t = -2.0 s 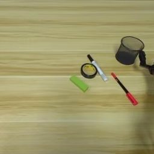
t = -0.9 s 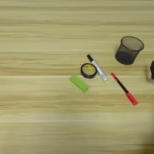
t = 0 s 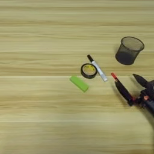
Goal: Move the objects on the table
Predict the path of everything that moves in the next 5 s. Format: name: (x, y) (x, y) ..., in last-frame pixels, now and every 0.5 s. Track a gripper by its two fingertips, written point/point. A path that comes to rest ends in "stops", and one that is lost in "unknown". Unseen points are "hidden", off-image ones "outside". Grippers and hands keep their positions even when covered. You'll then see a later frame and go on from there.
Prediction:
red and black marker: (125, 89) (125, 89) (125, 89) (125, 89) (125, 89) (124, 89) (126, 87) (146, 85) (150, 81) (143, 75) (140, 73)
black mesh pen holder: (129, 51) (129, 51) (129, 51) (129, 51) (129, 51) (129, 51) (129, 51) (129, 51) (129, 51) (128, 50) (126, 49)
black robot gripper: (115, 81)/(133, 74) (113, 90)/(132, 81) (116, 91)/(134, 83) (117, 90)/(130, 84) (120, 89)/(126, 85) (121, 88)/(124, 85) (122, 86)/(126, 84) (142, 84)/(146, 82) (146, 79)/(150, 77) (140, 73)/(144, 71) (136, 71)/(143, 69)

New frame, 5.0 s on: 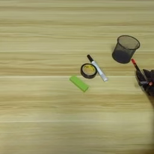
white marker with black cap: (97, 68) (97, 68) (97, 68) (97, 68) (97, 68) (97, 68) (97, 68) (97, 68) (97, 68) (102, 67) (107, 65)
black robot gripper: (136, 71)/(143, 69) (127, 67)/(140, 64) (117, 64)/(136, 59) (100, 68)/(119, 61) (97, 74)/(115, 65) (97, 77)/(114, 69) (97, 76)/(110, 70) (97, 75)/(106, 70) (99, 74)/(103, 71) (104, 72)/(108, 70) (108, 71)/(112, 69)

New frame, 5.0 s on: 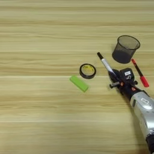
white marker with black cap: (107, 65) (109, 65) (110, 64) stops
black tape roll: (88, 71) (88, 71) (88, 71) (88, 71) (88, 71) (88, 71) (88, 71) (89, 70) (92, 68) (96, 65) (97, 65)
black robot gripper: (108, 71)/(112, 69) (108, 70)/(114, 68) (107, 70)/(116, 67) (99, 68)/(113, 63) (87, 68)/(105, 60) (80, 71)/(97, 61) (78, 72)/(95, 63) (79, 70)/(94, 62) (83, 67)/(96, 61) (87, 64)/(101, 59) (88, 64)/(103, 59)

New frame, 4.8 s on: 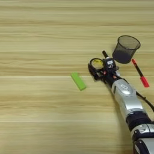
green rectangular block: (78, 81) (78, 81) (78, 81) (78, 81) (78, 81) (78, 81) (78, 81) (78, 81) (79, 81) (83, 78) (90, 71)
black robot gripper: (88, 64)/(103, 59) (88, 64)/(105, 58) (81, 70)/(98, 62) (75, 77)/(92, 66) (69, 83)/(85, 70) (69, 83)/(84, 71) (68, 83)/(83, 71) (68, 83)/(82, 72) (71, 81)/(80, 73) (76, 77)/(82, 72) (84, 70)/(91, 66)

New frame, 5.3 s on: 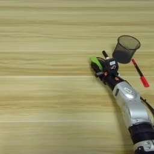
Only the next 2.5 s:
green rectangular block: (97, 64) (100, 62) (100, 63) stops
black robot gripper: (91, 62)/(98, 59) (94, 60)/(101, 57) (94, 60)/(101, 58) (102, 51)/(115, 49) (110, 43)/(129, 41) (116, 35)/(141, 34)

